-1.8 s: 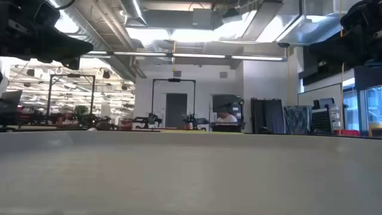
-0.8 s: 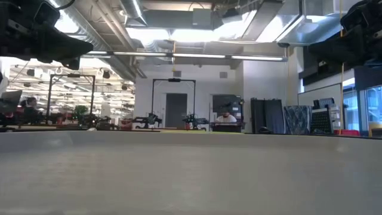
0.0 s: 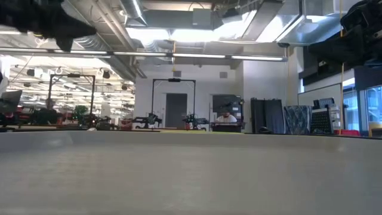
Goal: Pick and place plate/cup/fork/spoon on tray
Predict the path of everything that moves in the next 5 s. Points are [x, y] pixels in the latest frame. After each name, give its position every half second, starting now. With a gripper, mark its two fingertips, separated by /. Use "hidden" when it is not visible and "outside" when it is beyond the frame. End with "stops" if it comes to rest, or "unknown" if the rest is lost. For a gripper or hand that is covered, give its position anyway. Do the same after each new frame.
robot's left gripper: [97, 30]/[97, 30] [98, 31]/[98, 31] [100, 64]/[100, 64] [109, 79]/[109, 79] [107, 77]/[107, 77] [127, 76]/[127, 76] [140, 79]/[143, 78] [170, 91]/[168, 92] [178, 119]/[175, 121] [179, 121]/[176, 124] [179, 128]/[176, 131]

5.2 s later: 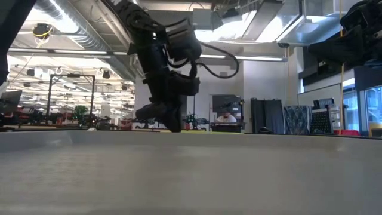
lime green plate: [202, 134] [204, 134] [206, 134] [208, 134] [207, 133] [207, 126] [209, 112] [211, 98] [209, 78] [212, 63] [212, 75]
robot's left gripper: [181, 130]/[179, 133] [184, 135]/[182, 138] [187, 131]/[185, 134] [185, 133]/[183, 136] [185, 134]/[185, 134] [189, 126]/[189, 126] [191, 102]/[191, 102] [200, 66]/[200, 66] [178, 43]/[178, 43] outside [170, 28]/[170, 28]

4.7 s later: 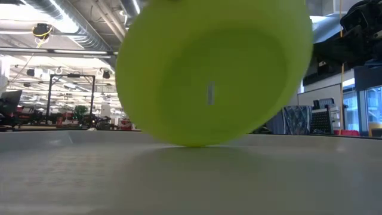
lime green plate: [214, 59] [211, 86] [207, 114] [204, 142] [202, 146] [205, 153] stops
robot's left gripper: outside [166, 37]/[166, 37] [146, 96]/[146, 96] [148, 137]/[144, 138] [184, 122]/[180, 121] [183, 120]/[182, 120] [181, 52]/[181, 52] outside [111, 21]/[111, 21] [88, 36]/[88, 36] [63, 98]/[63, 98]
robot's right gripper: [309, 48]/[308, 49] [309, 48]/[308, 49] [309, 48]/[308, 49] [309, 48]/[308, 49] [309, 48]/[308, 49] [309, 48]/[308, 49] [309, 48]/[308, 49] [309, 47]/[308, 48] [313, 19]/[312, 20] [311, 13]/[311, 13] [300, 43]/[300, 43]

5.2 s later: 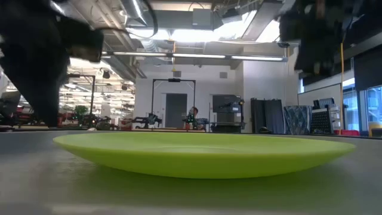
lime green plate: [205, 153] [205, 153] [187, 151] [193, 145] [188, 141] [190, 137] stops
gray plastic tray: [191, 173] [191, 173] [188, 173] [191, 170] [190, 160] [191, 151] [192, 149] stops
robot's left gripper: [57, 128]/[57, 128] [77, 139]/[77, 139] [98, 140]/[98, 140] [106, 142]/[106, 142] [114, 141]/[114, 141] [126, 136]/[126, 136] [129, 134]/[129, 134] [137, 117]/[137, 117] [86, 61]/[86, 61] [2, 36]/[2, 36] outside
robot's right gripper: [295, 73]/[295, 73] [280, 124]/[280, 124] [267, 147]/[267, 147] [258, 145]/[259, 145] [255, 143]/[255, 144] [251, 141]/[251, 141] [250, 140]/[250, 140] [246, 118]/[246, 118] [247, 94]/[247, 94] stops

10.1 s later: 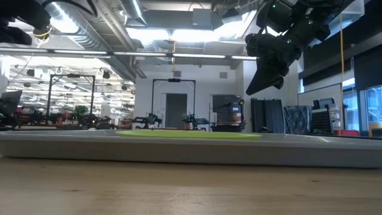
fork with orange handle: hidden hidden hidden [1, 61] [0, 53] [6, 51] [19, 62] [50, 75] [67, 89] [71, 101] [75, 113]
robot's left gripper: outside outside outside outside outside outside outside [78, 21]/[78, 21] [92, 39]/[92, 39] [101, 58]/[101, 58] [106, 91]/[106, 91]

